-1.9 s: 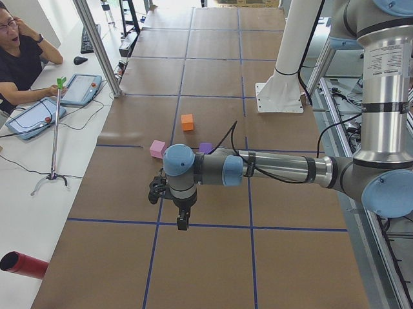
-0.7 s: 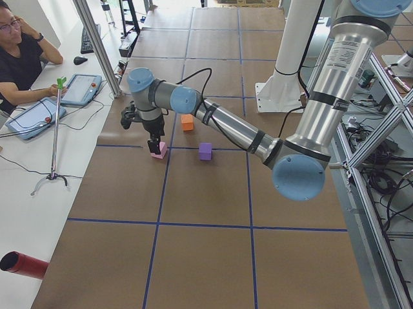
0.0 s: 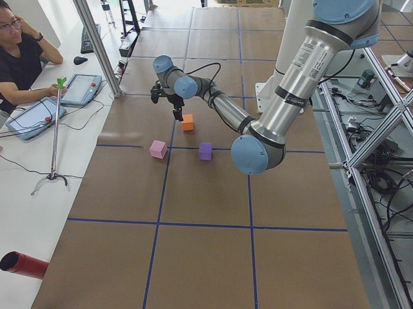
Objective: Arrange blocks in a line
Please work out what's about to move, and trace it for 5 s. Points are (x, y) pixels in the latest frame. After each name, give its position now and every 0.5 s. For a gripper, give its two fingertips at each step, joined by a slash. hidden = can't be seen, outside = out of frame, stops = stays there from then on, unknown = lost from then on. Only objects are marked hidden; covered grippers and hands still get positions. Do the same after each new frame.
orange block: (187, 122) (187, 122) (187, 122) (187, 122) (187, 122) (187, 122) (186, 116) (183, 115) (180, 122) (180, 132) (179, 141)
robot's left gripper: (181, 121)/(182, 107) (184, 121)/(183, 108) (187, 123)/(185, 111) (189, 125)/(187, 114) (188, 127)/(186, 116) (188, 127)/(187, 118) (185, 121)/(184, 114) (183, 113)/(183, 105) (179, 136)/(182, 127) (177, 149)/(178, 140) (178, 150)/(179, 142)

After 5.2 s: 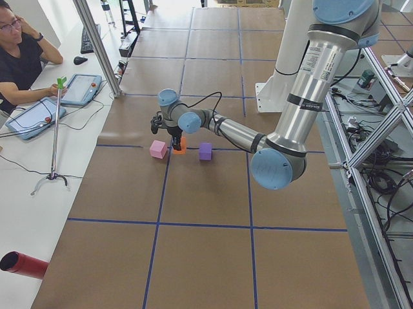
robot's left gripper: (179, 150)/(180, 142) (179, 156)/(180, 148) (179, 157)/(180, 148) (179, 155)/(180, 147) (179, 157)/(181, 143) (173, 149)/(175, 134) (160, 146)/(165, 130) (160, 194)/(168, 174) (173, 232)/(181, 209) (177, 240)/(184, 216) (181, 241)/(186, 217)

